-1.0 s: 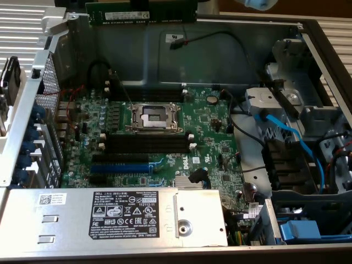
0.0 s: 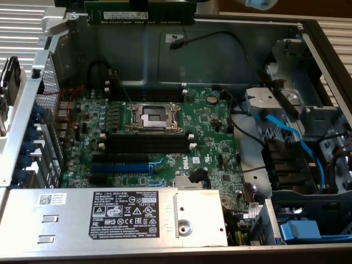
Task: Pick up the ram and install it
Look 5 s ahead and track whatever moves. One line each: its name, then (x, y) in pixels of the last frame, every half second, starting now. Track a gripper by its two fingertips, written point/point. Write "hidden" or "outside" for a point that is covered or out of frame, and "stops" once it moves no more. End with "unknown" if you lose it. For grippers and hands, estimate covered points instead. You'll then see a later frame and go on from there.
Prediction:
green RAM stick: (141, 13) (141, 13) (142, 14) (143, 15) (143, 15) (144, 20) (146, 27) (146, 36) (155, 44) (155, 56) (155, 65)
gripper: (140, 6)/(140, 7) (140, 7)/(140, 8) (140, 9)/(140, 9) (140, 5)/(140, 5) (142, 8)/(142, 8) (143, 11)/(143, 11) (145, 17)/(145, 18) (145, 30)/(145, 31) (154, 37)/(154, 38) (154, 45)/(154, 46) (154, 58)/(154, 59)

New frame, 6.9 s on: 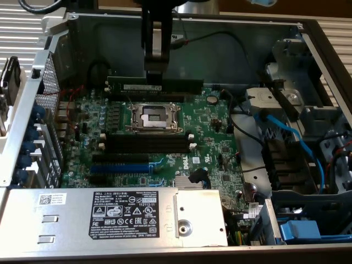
green RAM stick: (155, 86) (155, 93) (156, 100) (155, 106) (153, 109) (151, 111) (151, 114) (151, 116) (151, 119) (151, 123) (150, 127)
gripper: (155, 80)/(155, 81) (155, 86)/(155, 86) (155, 94)/(155, 95) (155, 102)/(155, 103) (152, 106)/(152, 107) (151, 106)/(151, 107) (150, 110)/(151, 111) (150, 112)/(150, 113) (150, 114)/(150, 115) (150, 118)/(150, 119) (150, 123)/(150, 124)

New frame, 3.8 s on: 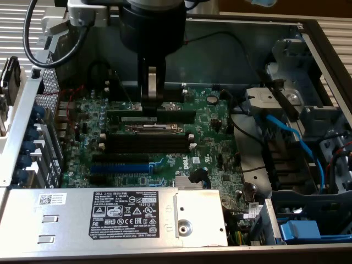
green RAM stick: (151, 117) (151, 121) (150, 125) (150, 129) (150, 131) (149, 132) stops
gripper: (150, 113)/(150, 114) (150, 116)/(150, 117) (150, 121)/(150, 122) (150, 125)/(150, 126) (150, 128)/(150, 129) (149, 130)/(149, 131) stops

